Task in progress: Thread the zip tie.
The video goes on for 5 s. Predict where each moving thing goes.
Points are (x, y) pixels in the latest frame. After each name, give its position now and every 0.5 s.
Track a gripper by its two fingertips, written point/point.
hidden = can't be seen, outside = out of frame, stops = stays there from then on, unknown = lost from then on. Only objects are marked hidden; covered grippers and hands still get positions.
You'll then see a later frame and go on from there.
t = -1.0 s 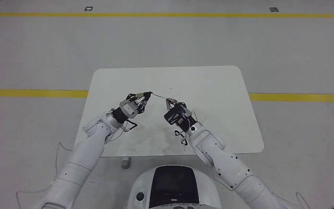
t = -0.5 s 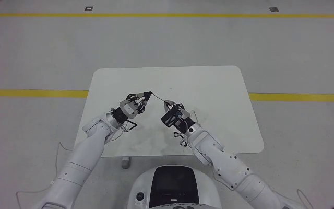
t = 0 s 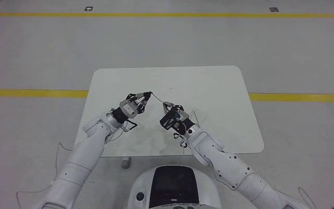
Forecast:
thin black zip tie: (156, 96) (152, 99) (152, 99) (152, 99) (153, 98) (154, 98) (154, 97) (156, 97) (152, 99) (148, 103) (148, 102)
robot's right gripper: (163, 103)/(163, 103) (156, 110)/(168, 97) (157, 104)/(163, 98) (150, 110)/(159, 101) (150, 105)/(155, 100) (154, 103)/(154, 102) (154, 105)/(154, 104) (163, 103)/(163, 103) (170, 106)/(189, 94) (174, 107)/(204, 91) (180, 104)/(211, 91)

